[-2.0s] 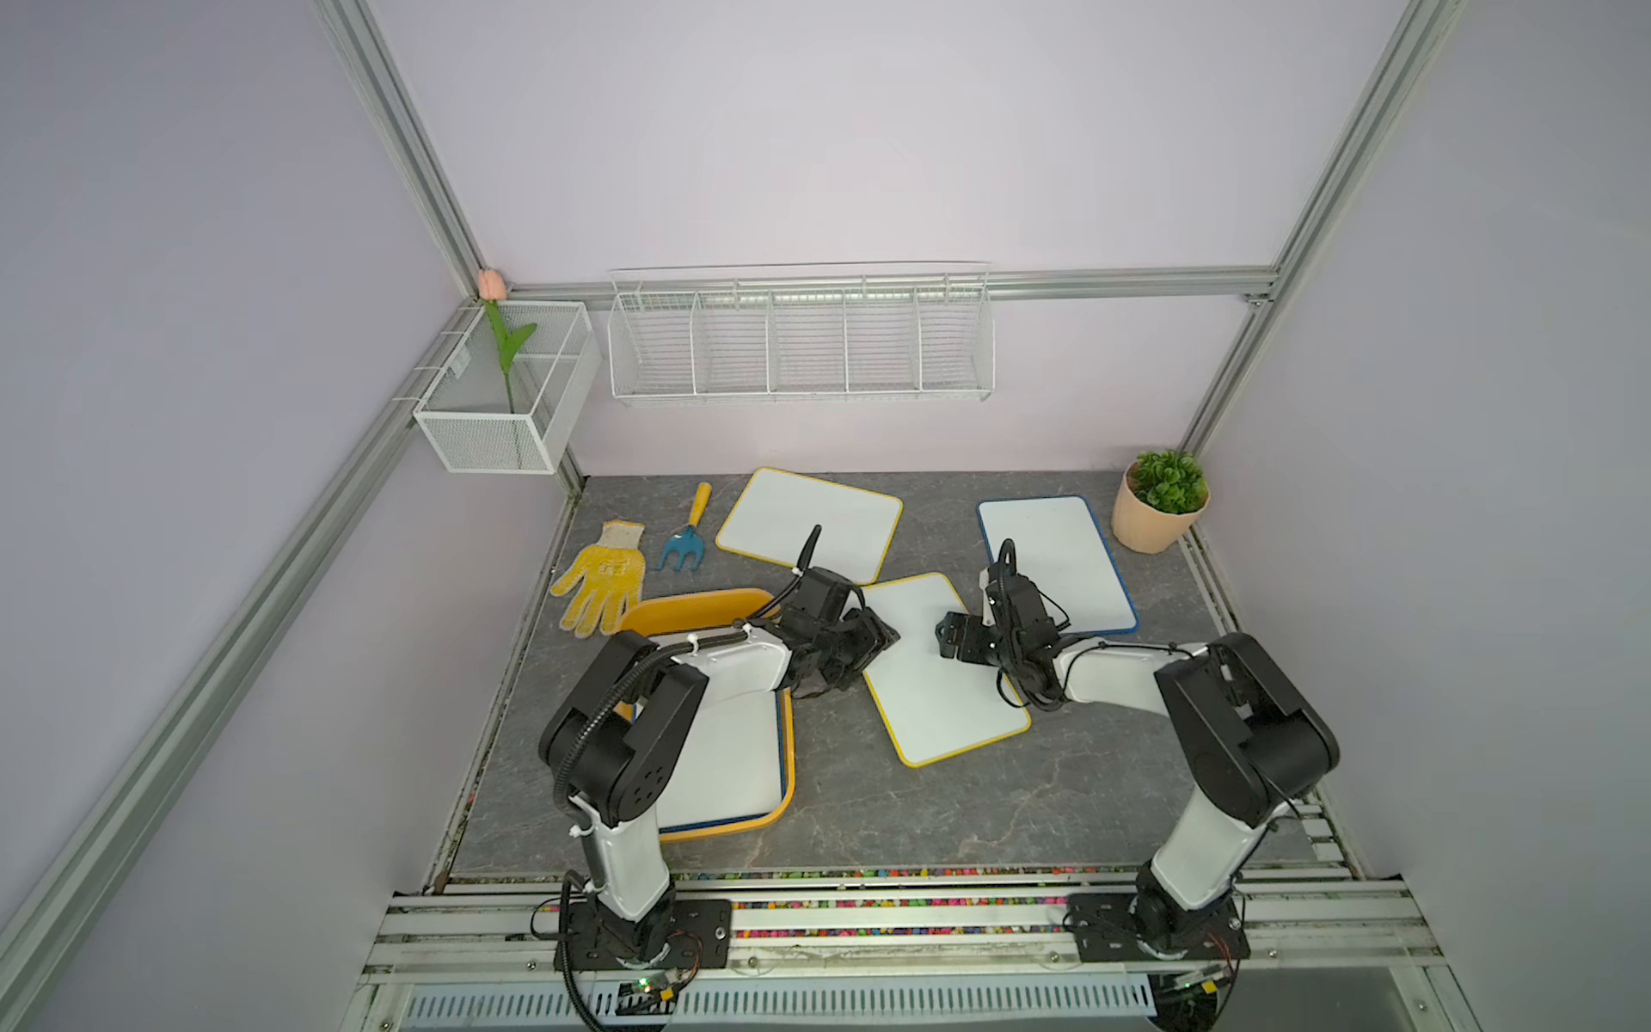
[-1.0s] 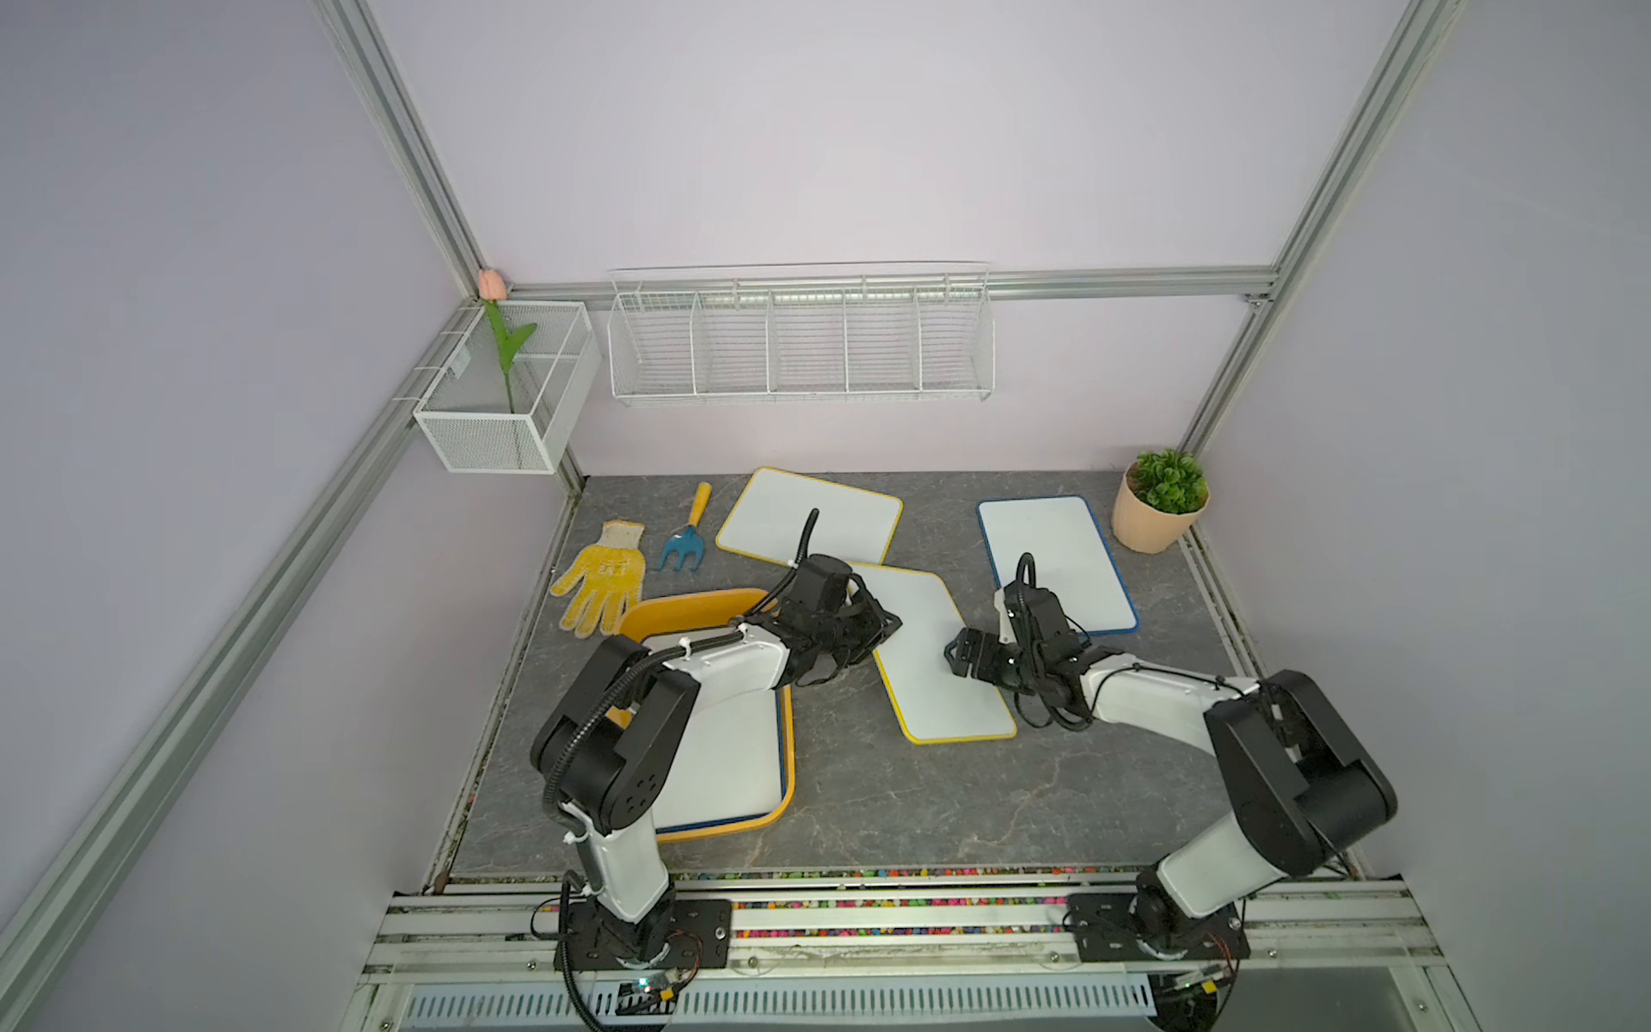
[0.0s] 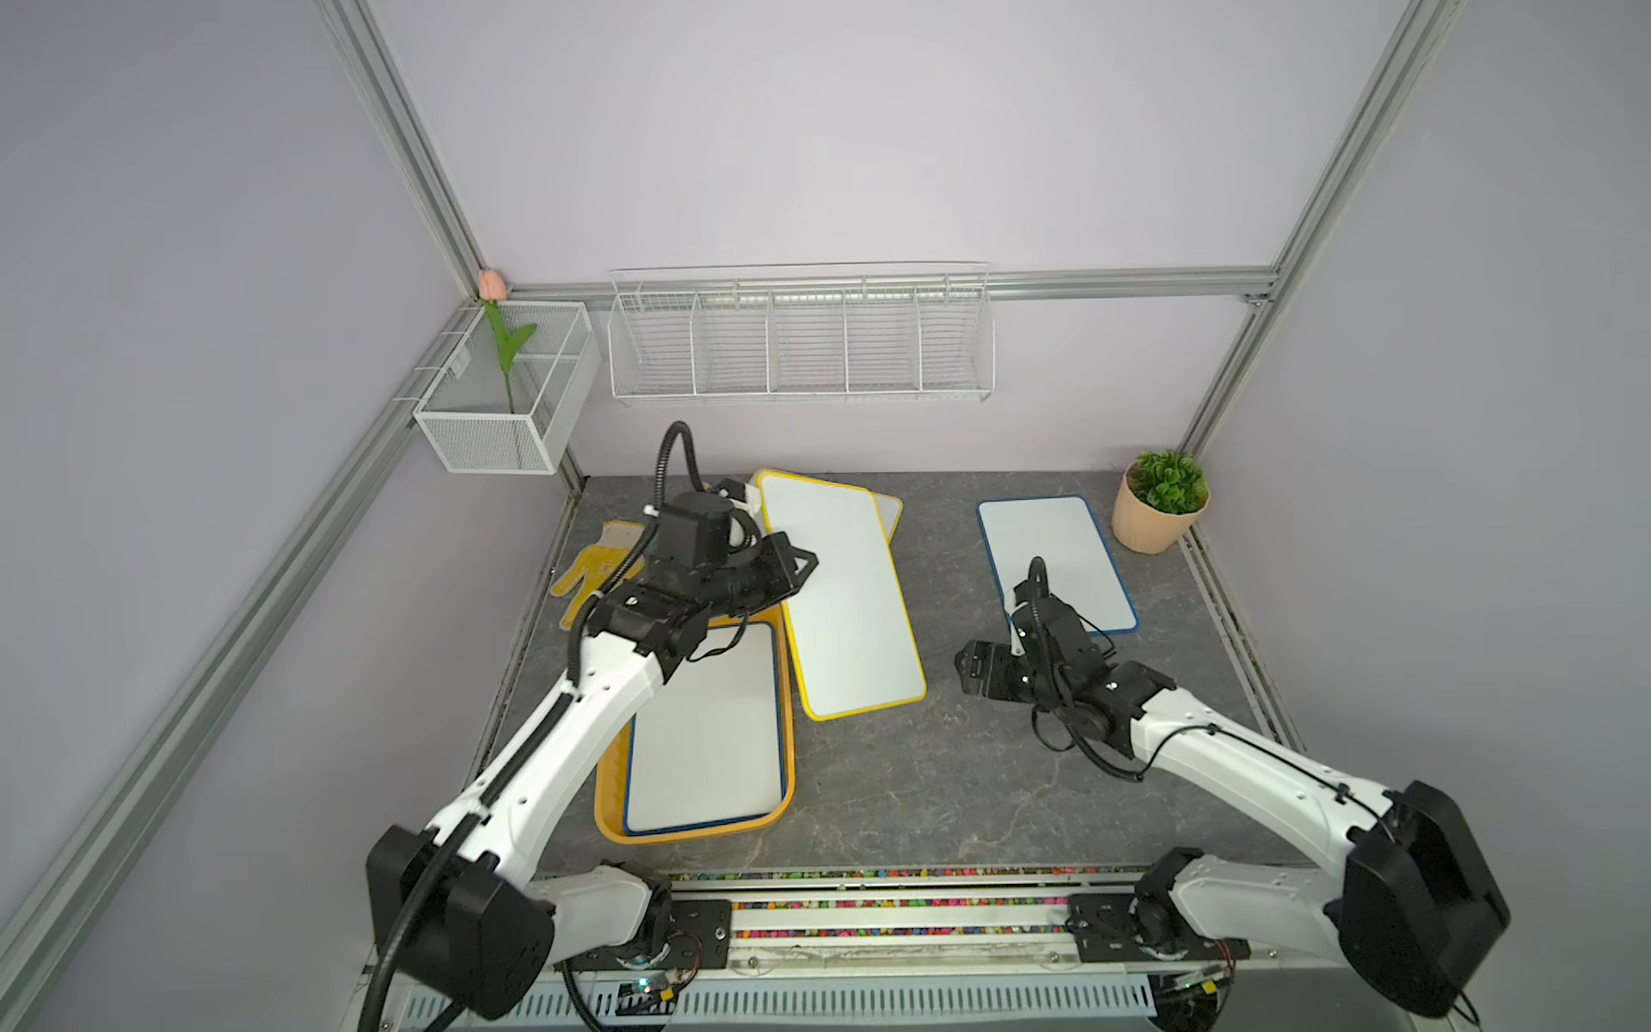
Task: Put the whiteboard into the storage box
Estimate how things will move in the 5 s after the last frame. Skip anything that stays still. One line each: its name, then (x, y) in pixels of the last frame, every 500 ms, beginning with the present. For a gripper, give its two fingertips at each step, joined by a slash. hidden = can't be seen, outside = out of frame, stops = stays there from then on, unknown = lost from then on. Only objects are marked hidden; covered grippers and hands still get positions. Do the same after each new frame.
yellow-framed whiteboard: (841, 593) (723, 625) (693, 647) (740, 661) (784, 682) (807, 695) (821, 701) (830, 699) (837, 700) stops
yellow storage box: (699, 715) (699, 715) (729, 713) (785, 709) (824, 707) stops
blue-framed whiteboard: (707, 725) (707, 725) (734, 723) (786, 720) (823, 717) (825, 717) (825, 717) (831, 717) (836, 717) (836, 717) hidden
robot's left gripper: (809, 560)/(811, 559) (658, 589)/(660, 587) (627, 600)/(630, 598) (685, 610)/(688, 608) (745, 645)/(747, 643) (770, 662)/(772, 660) (782, 671)/(784, 669) (796, 663)/(798, 661) (788, 677)/(802, 663) (754, 690)/(790, 658) (731, 699)/(774, 669)
robot's right gripper: (957, 659)/(1010, 666) (800, 705)/(858, 695) (778, 714)/(835, 703) (885, 684)/(942, 685) (898, 681)/(954, 683) (925, 637)/(979, 638) (927, 642)/(979, 636) (929, 658)/(980, 651) (928, 662)/(980, 655) (927, 670)/(978, 663) (921, 681)/(971, 674)

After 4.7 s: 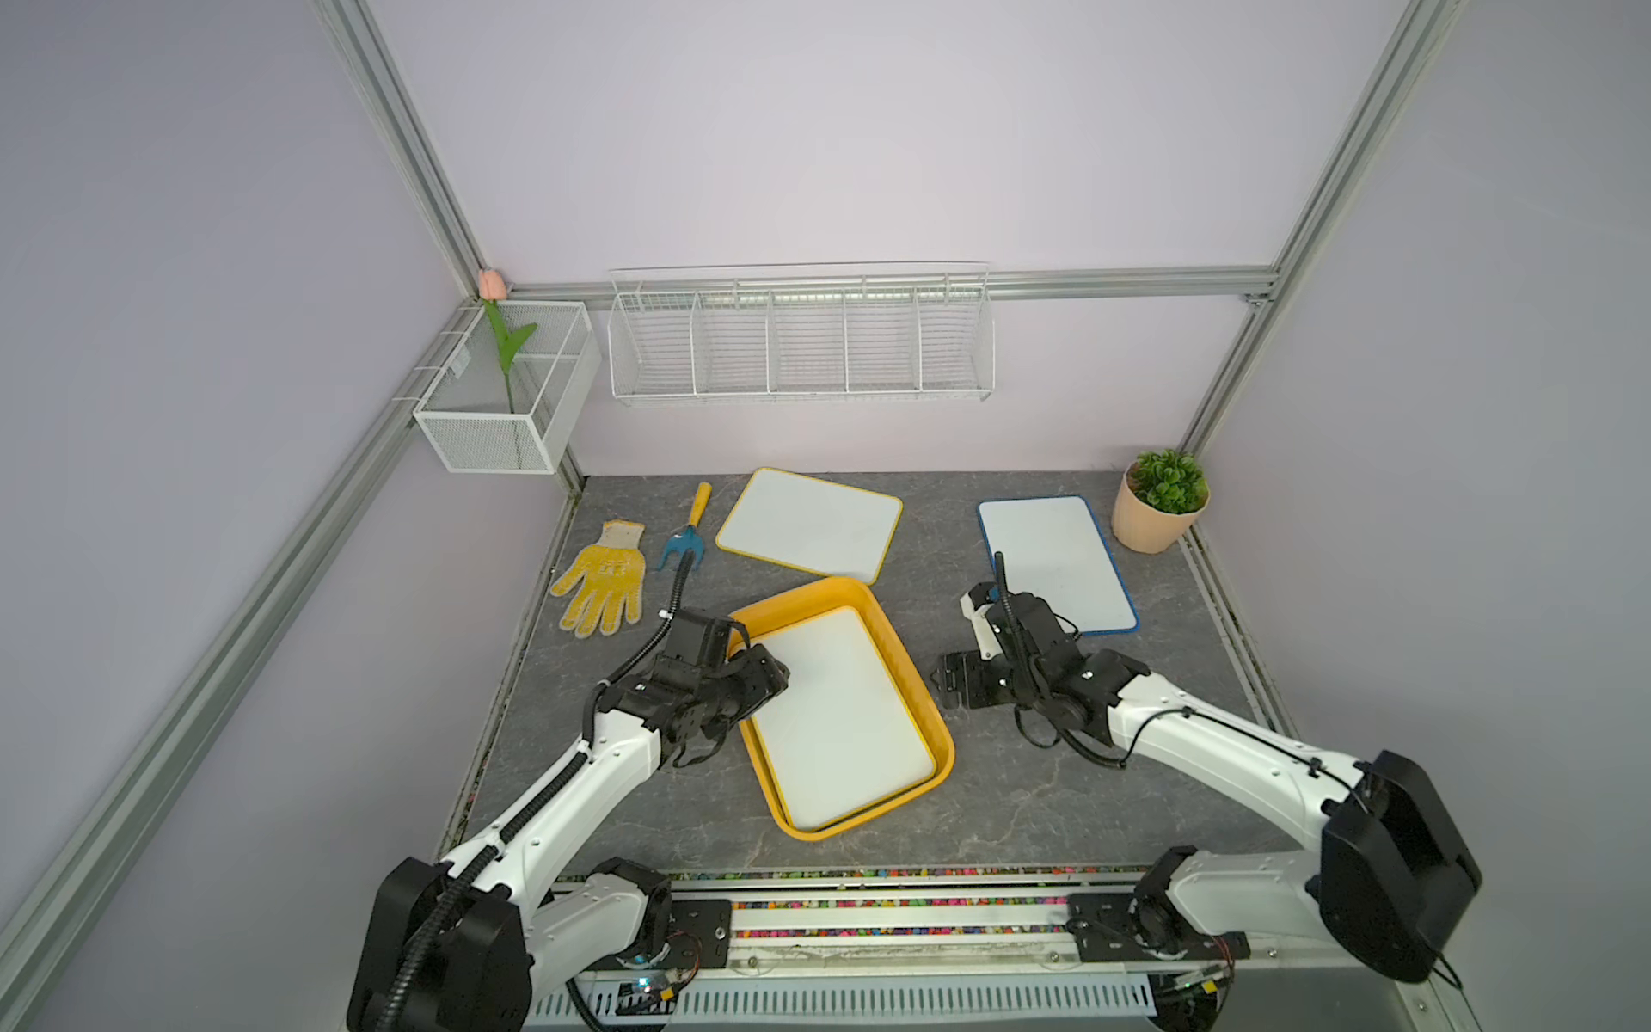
yellow-framed whiteboard: (836, 712) (836, 712) (764, 730) stops
yellow storage box: (836, 707) (836, 707) (761, 722) stops
robot's left gripper: (743, 704)/(782, 671) (710, 691)/(759, 661) (667, 682)/(731, 646) (708, 680)/(771, 650) (765, 675)/(828, 653) (900, 614)/(964, 603) (970, 611)/(1030, 601) (985, 614)/(1041, 598) (989, 611)/(1042, 593) stops
robot's right gripper: (928, 675)/(979, 668) (892, 706)/(942, 695) (794, 734)/(846, 716) (875, 660)/(929, 657) (958, 659)/(1013, 663) (1065, 614)/(1116, 638) (1102, 581)/(1150, 606) (1104, 553)/(1154, 572) (1092, 568)/(1145, 582) (1087, 579)/(1138, 588) (1078, 585)/(1127, 592)

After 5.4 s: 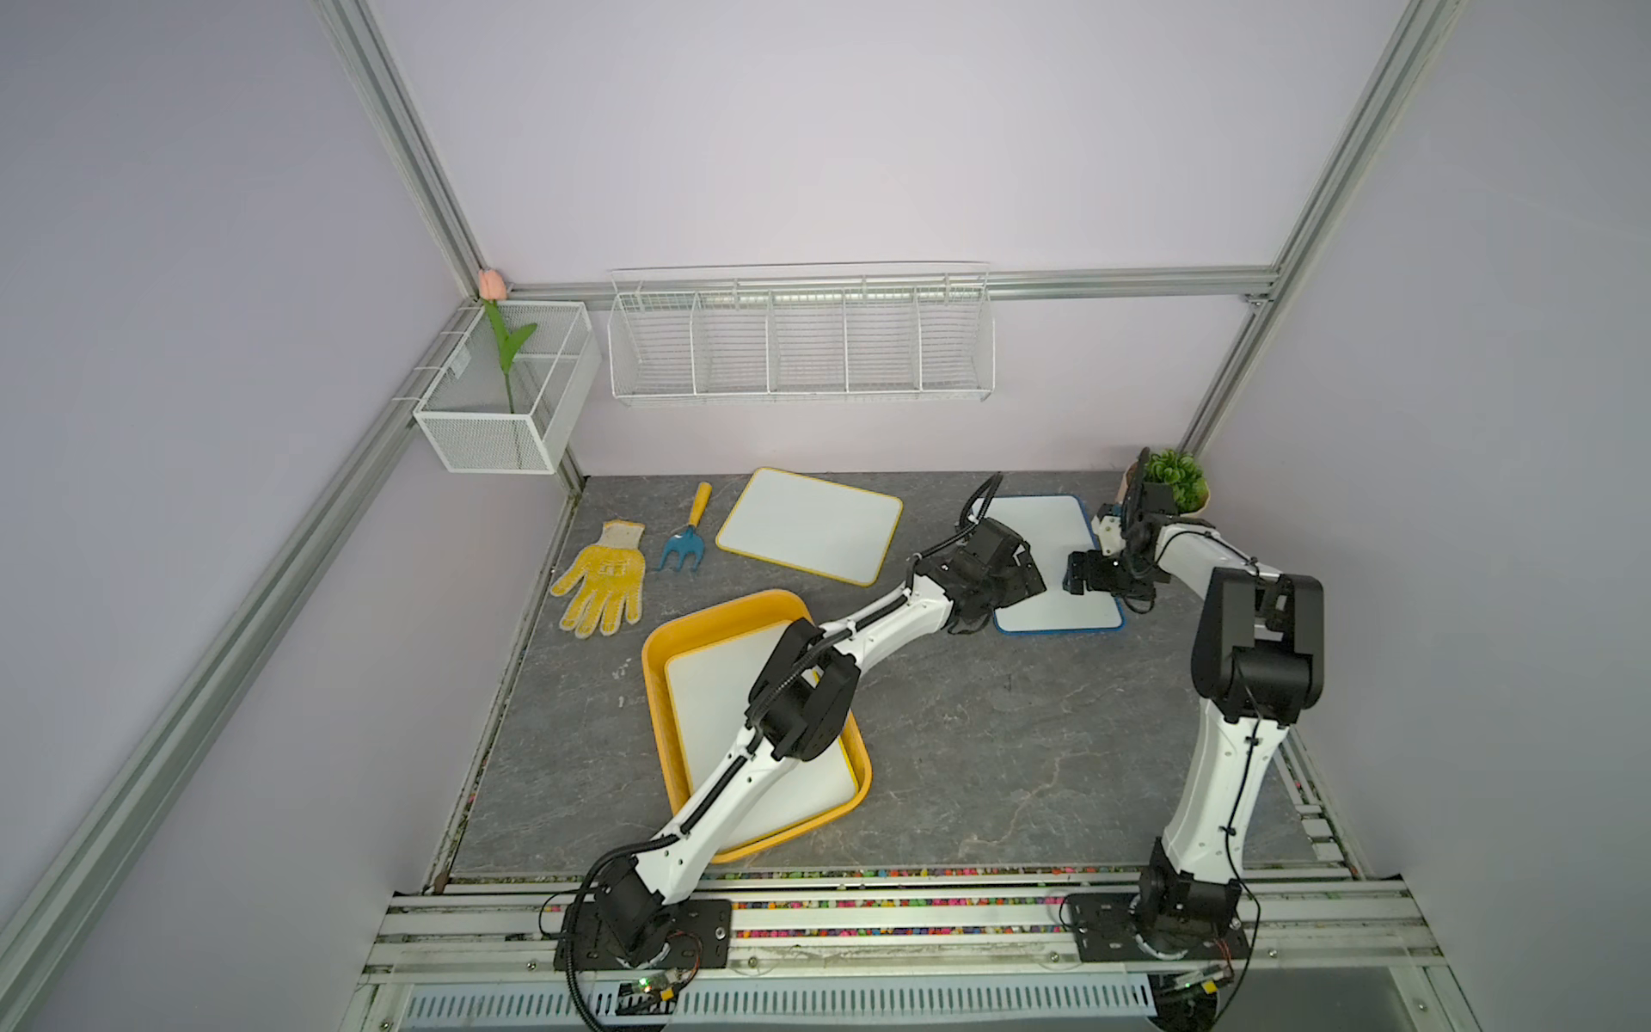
blue-framed whiteboard: (1047, 562) (1037, 565) (1022, 599) (1017, 607) (1016, 609) (1016, 611) (1016, 611) (1016, 611) (1001, 629) (983, 652) (973, 666)
robot's left gripper: (992, 601)/(1042, 579) (980, 602)/(1030, 581) (954, 628)/(1007, 609) (926, 678)/(981, 662) (922, 643)/(984, 636) (921, 606)/(978, 605) (939, 586)/(995, 583) (946, 584)/(999, 576) (944, 611)/(995, 594) (918, 648)/(968, 627) (900, 659)/(950, 634)
robot's right gripper: (1064, 586)/(1113, 591) (1054, 586)/(1103, 594) (1037, 624)/(1088, 637) (1003, 674)/(1057, 686) (1049, 628)/(1103, 650) (1058, 602)/(1110, 623) (1051, 592)/(1099, 612) (1042, 595)/(1089, 615) (1025, 596)/(1072, 613) (998, 618)/(1047, 632) (983, 652)/(1035, 664)

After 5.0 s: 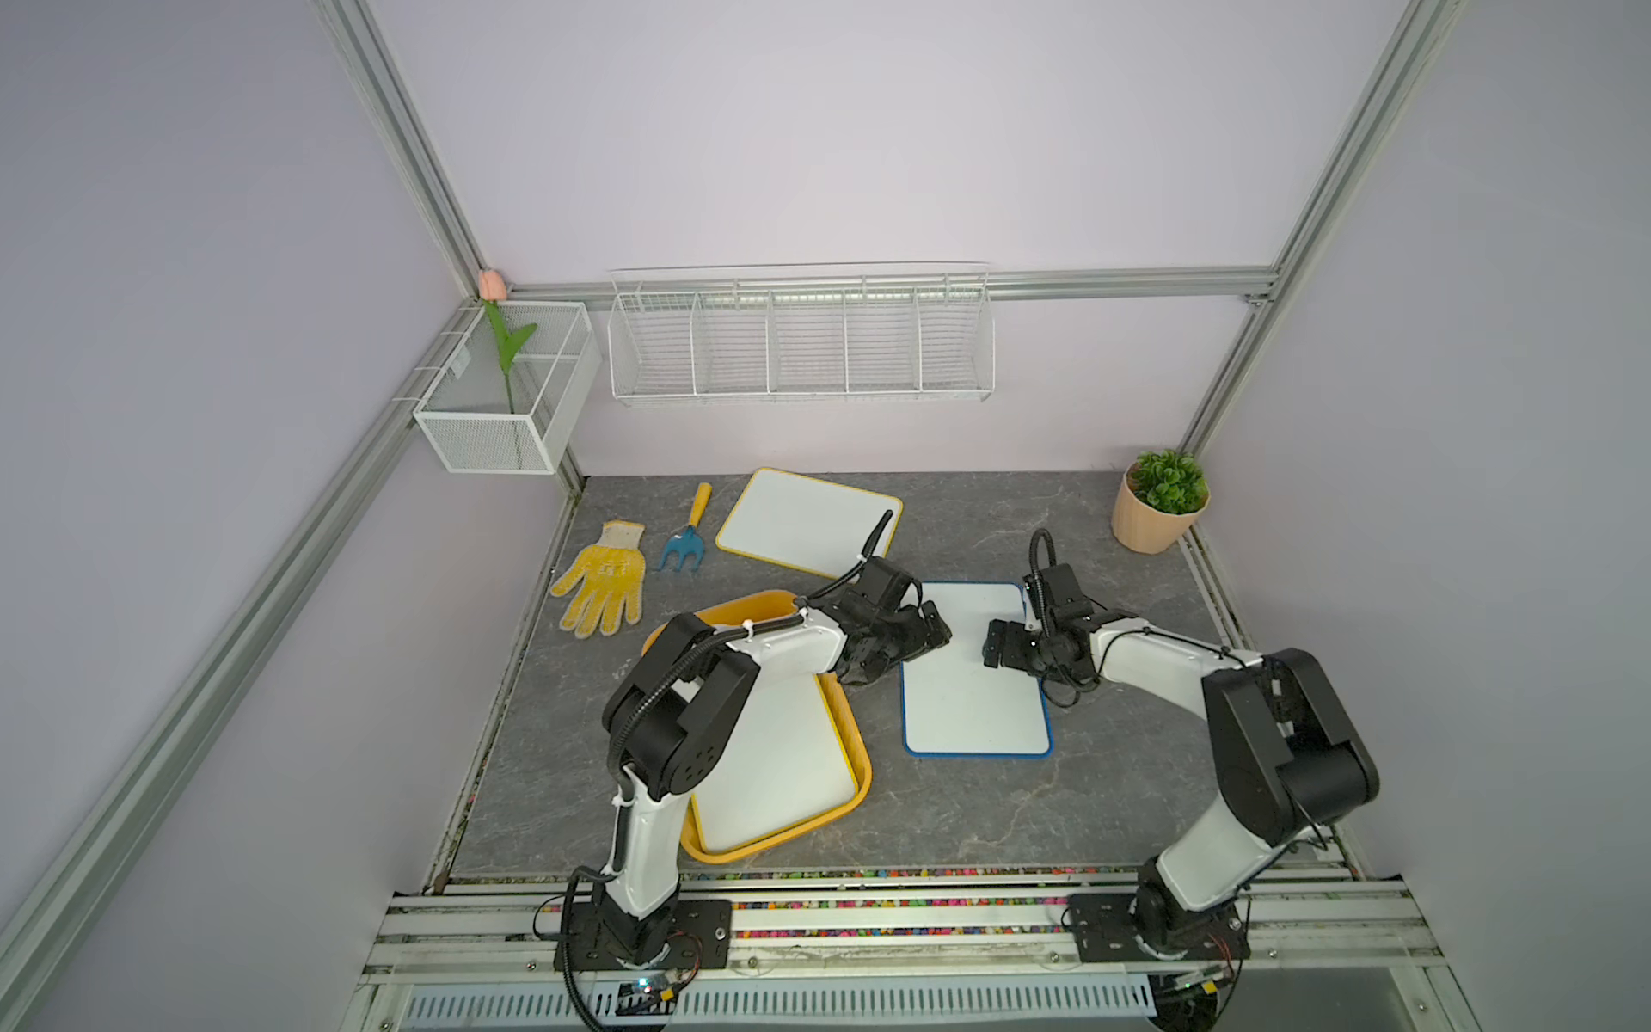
robot's left gripper: (900, 659)/(950, 634) (900, 660)/(939, 621) (904, 654)/(928, 606) (905, 653)/(952, 629) (908, 653)/(949, 629) (915, 638)/(932, 595) (906, 651)/(946, 618) (910, 653)/(953, 633) (922, 641)/(943, 603) (914, 654)/(944, 617) (891, 660)/(942, 634)

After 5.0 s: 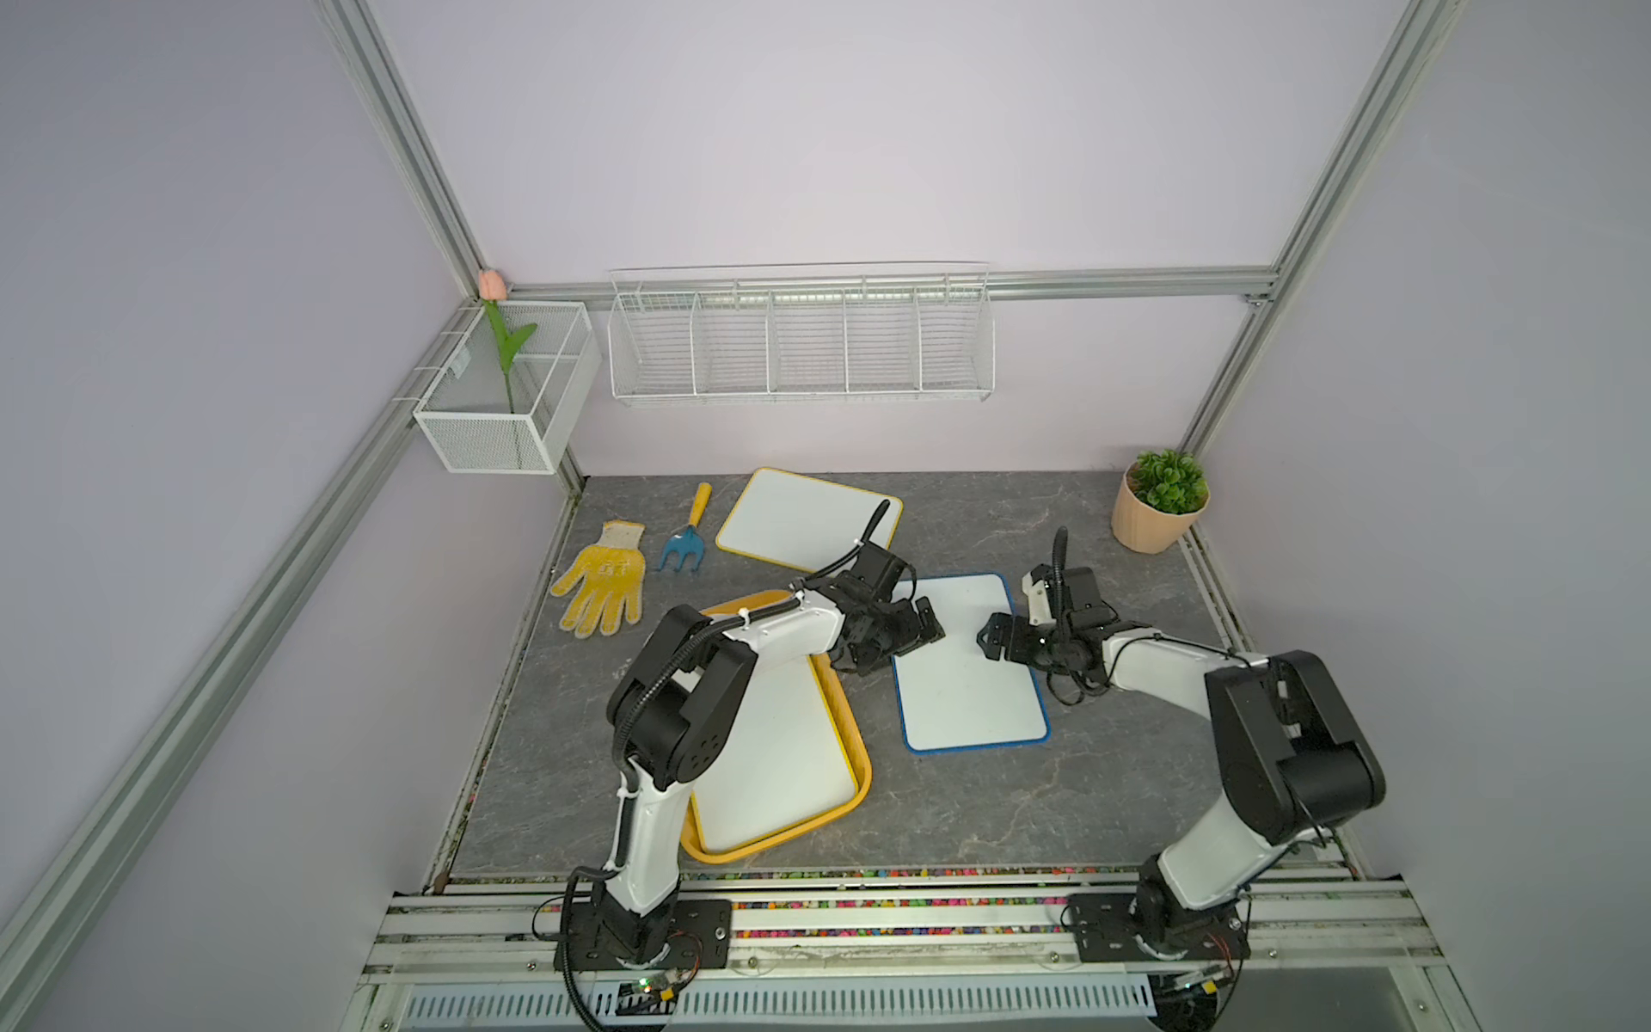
robot's left gripper: (891, 660)/(942, 634) (880, 649)/(935, 629) (876, 641)/(931, 624) (883, 638)/(939, 621) (886, 638)/(937, 611) (892, 642)/(927, 599) (900, 636)/(919, 587) (907, 630)/(916, 580) (904, 631)/(929, 588) (896, 641)/(945, 617) (877, 645)/(932, 625)

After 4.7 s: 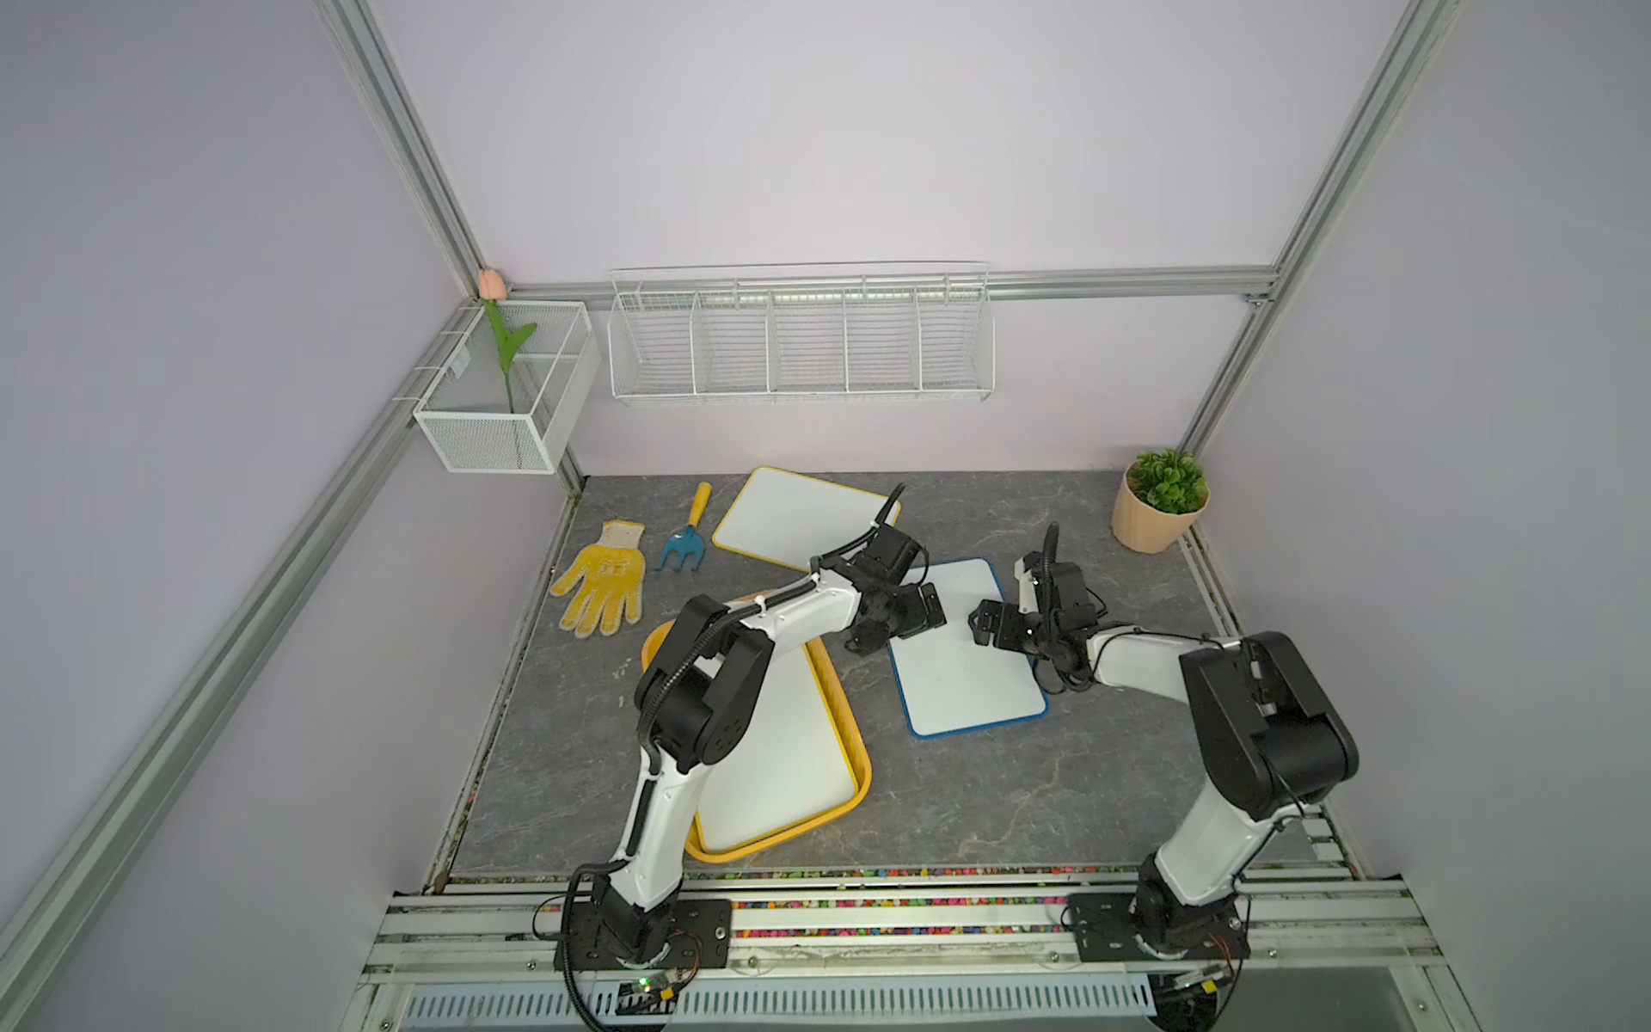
robot's left gripper: (888, 643)/(941, 621) (876, 644)/(932, 625) (868, 637)/(924, 620) (867, 634)/(923, 619) (862, 633)/(919, 620) (849, 635)/(907, 626) (858, 636)/(915, 627) (863, 636)/(919, 621) (871, 652)/(921, 621) (879, 652)/(919, 610) (885, 642)/(914, 595)
robot's right gripper: (968, 623)/(1017, 633) (959, 626)/(1006, 634) (953, 628)/(1000, 636) (953, 629)/(999, 636) (948, 634)/(998, 639) (956, 652)/(1009, 657) (950, 650)/(1002, 655) (940, 649)/(994, 650) (946, 646)/(1000, 646) (953, 642)/(1008, 642) (960, 639)/(1014, 641)

